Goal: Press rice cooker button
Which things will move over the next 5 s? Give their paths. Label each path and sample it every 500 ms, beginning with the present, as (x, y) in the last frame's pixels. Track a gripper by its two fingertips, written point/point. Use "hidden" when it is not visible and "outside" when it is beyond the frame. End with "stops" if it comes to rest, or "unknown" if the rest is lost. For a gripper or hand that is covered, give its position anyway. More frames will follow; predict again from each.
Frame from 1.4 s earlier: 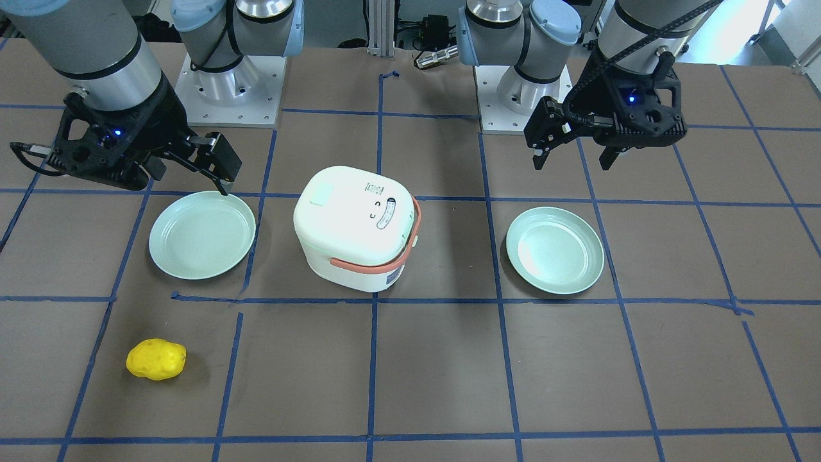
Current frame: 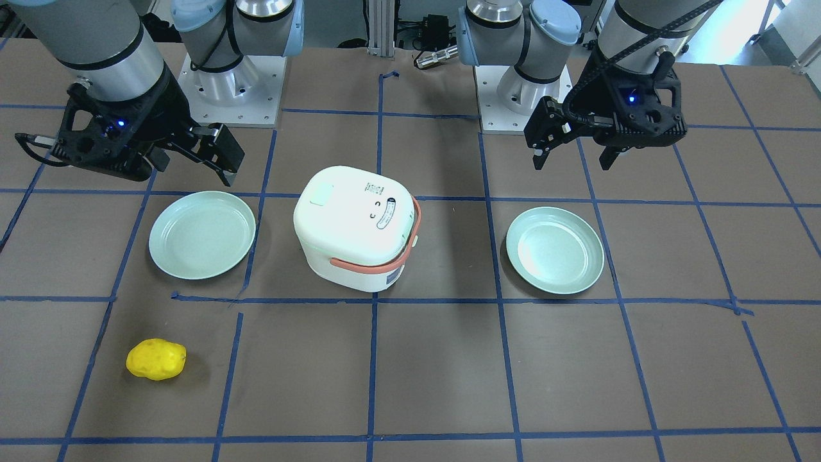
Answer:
white rice cooker lid: (354, 212) (354, 212) (354, 212) (354, 212) (354, 212) (354, 212) (354, 212) (356, 208) (371, 202) (389, 194) (399, 190)
robot's right gripper: (229, 180)/(168, 166) (247, 180)/(203, 171) (288, 183)/(287, 183) (317, 194)/(317, 194) (318, 193)/(318, 193) (319, 195)/(319, 195) (319, 196)/(319, 196) (319, 204)/(312, 203) (291, 205)/(240, 196) (212, 190)/(146, 183) (180, 184)/(114, 176)

